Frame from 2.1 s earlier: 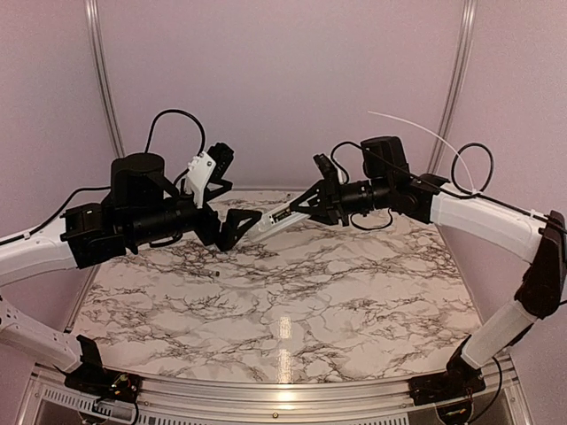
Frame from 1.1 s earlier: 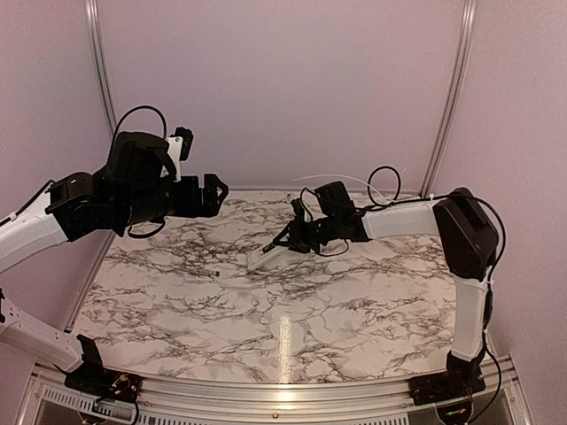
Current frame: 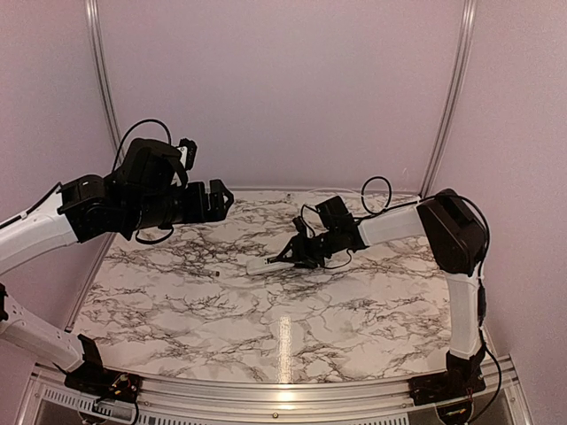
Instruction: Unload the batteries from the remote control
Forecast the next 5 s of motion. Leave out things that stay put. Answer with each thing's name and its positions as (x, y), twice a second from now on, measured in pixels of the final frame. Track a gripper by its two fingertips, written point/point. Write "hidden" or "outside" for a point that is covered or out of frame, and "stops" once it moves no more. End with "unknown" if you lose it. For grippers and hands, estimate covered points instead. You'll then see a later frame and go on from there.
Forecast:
small clear-handled screwdriver: (199, 273) (199, 273) (199, 273) (199, 273) (199, 273) (199, 273) (199, 273) (199, 273) (201, 266) (205, 246) (232, 254)
robot's left gripper: (194, 203)/(232, 198) (199, 208)/(237, 206) (192, 207)/(232, 206) (173, 233)/(210, 224) (152, 252)/(186, 237) (130, 259)/(164, 241) (121, 260)/(155, 241) (119, 262)/(153, 244) (114, 257)/(148, 241) (130, 227)/(163, 226) (186, 220)/(203, 250)
robot's right gripper: (279, 258)/(288, 263) (283, 259)/(296, 265) (291, 260)/(307, 263) (268, 247)/(291, 239) (231, 256)/(247, 238) (204, 270)/(216, 251) (207, 279)/(215, 264) (209, 279)/(212, 273) (211, 279)/(212, 275) (221, 253)/(223, 249) (250, 260)/(251, 255)

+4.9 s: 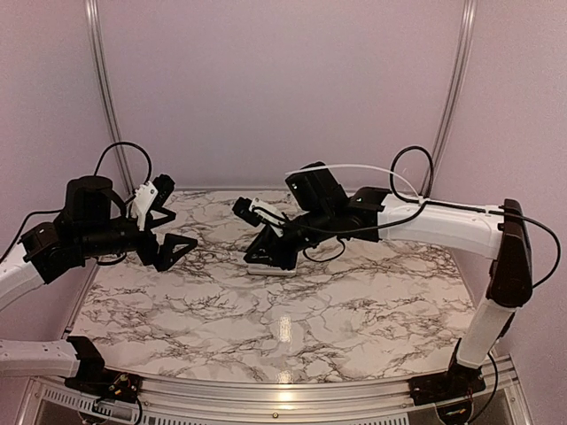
small clear-handled screwdriver: (227, 255) (241, 254) (252, 253) (254, 253) (250, 238) (253, 217) (267, 216) (275, 215) stops
robot's left gripper: (174, 216)/(196, 243) (225, 225)/(230, 252) (246, 252)/(245, 269) (250, 256)/(250, 259) (242, 240)/(242, 244) (243, 220)/(244, 223) (261, 219)/(262, 223) (269, 220)/(270, 224) stops
robot's right gripper: (246, 260)/(247, 256) (265, 263)/(267, 259) (270, 257)/(271, 252) (272, 256)/(273, 251) (270, 241)/(286, 218) (282, 194)/(298, 210) (267, 196)/(278, 212) (266, 204)/(273, 213) (269, 207)/(276, 214) (270, 212)/(277, 218) (272, 214)/(275, 216)

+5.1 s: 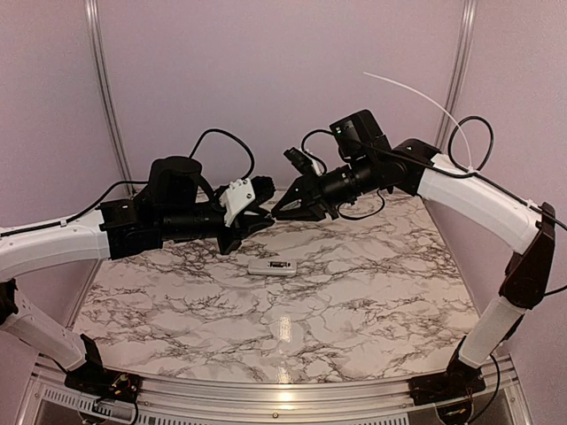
white remote control: (272, 267) (272, 267) (272, 267) (272, 267) (272, 267) (272, 267) (272, 267) (272, 267) (275, 271) (280, 278) (278, 273)
small clear-handled screwdriver: (279, 213) (299, 223) (310, 232) (317, 238) (315, 238) (314, 236) (317, 235) (316, 237) (316, 239) (313, 242) (309, 249)
robot's left gripper: (271, 217)/(273, 223) (252, 206)/(267, 249) (244, 240)/(251, 274) (245, 246)/(249, 273) (252, 247)/(254, 271) (260, 248)/(261, 272) (258, 254)/(258, 275) (257, 261)/(257, 275) (256, 268)/(257, 282) (261, 272)/(264, 287) (259, 269)/(264, 284)
robot's right gripper: (272, 214)/(275, 216) (290, 221)/(293, 222) (321, 233)/(324, 233) (320, 240)/(323, 240) (314, 242)/(317, 242) (311, 235)/(314, 235) (313, 238)/(317, 238) (313, 240)/(316, 239) (314, 241)/(317, 240) (313, 248)/(316, 248) (305, 250)/(308, 249)

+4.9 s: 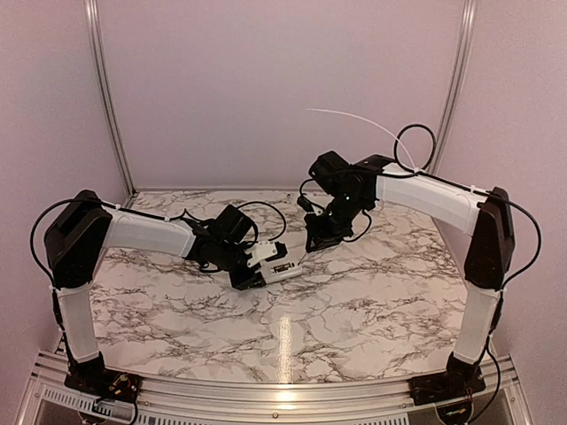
white remote control: (278, 273) (276, 273) (273, 271) (270, 269) (270, 270) (268, 272) (265, 273) (263, 273) (258, 278) (257, 276) (260, 270)
small clear-handled screwdriver: (311, 247) (303, 256) (297, 255) (294, 253) (292, 253) (289, 254) (287, 255) (285, 256) (280, 259) (277, 257) (278, 253)
robot's left gripper: (259, 269)/(264, 284) (256, 271)/(262, 285) (252, 270)/(259, 285) (250, 269)/(257, 283) (250, 269)/(257, 284) (249, 269)/(256, 284) (245, 271)/(252, 286) (245, 270)/(252, 285) (238, 274)/(245, 290) (238, 272)/(244, 288) (241, 267)/(248, 283)
robot's right gripper: (307, 250)/(310, 250) (300, 258)/(303, 258) (294, 254)/(297, 253) (290, 253)/(293, 252) (289, 251)/(292, 251) (288, 254)/(292, 254) (286, 255)/(290, 254) (285, 257)/(288, 256) (278, 261)/(281, 260) (276, 259)/(279, 258) (277, 255)/(280, 254)

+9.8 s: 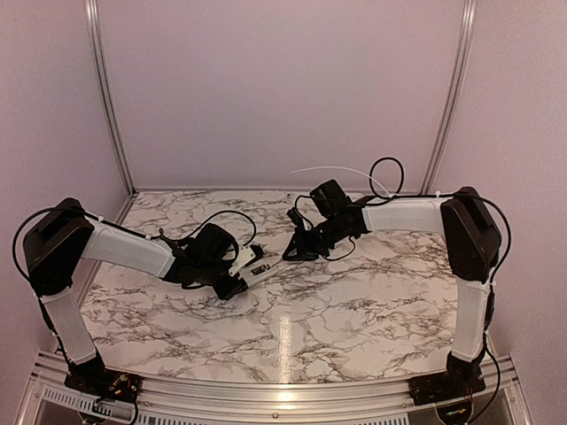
white remote control: (257, 274) (254, 274) (253, 262) (252, 266) (255, 267) (255, 267) (255, 267) (256, 268) stops
small clear-handled screwdriver: (287, 258) (287, 261) (284, 252) (282, 240) (281, 253) (280, 255) (283, 252) (285, 249) (285, 251) stops
robot's left gripper: (238, 274)/(247, 288) (235, 272)/(245, 282) (234, 262)/(243, 275) (234, 263)/(242, 279) (237, 264)/(245, 280) (237, 265)/(245, 281) (237, 265)/(245, 281) stops
robot's right gripper: (283, 259)/(286, 260) (283, 263)/(286, 263) (281, 252)/(283, 252) (279, 242)/(282, 242) (279, 254)/(282, 254) (278, 255)/(281, 255) (282, 254)/(285, 254) (283, 249)/(286, 249) (282, 252)/(285, 252) stops

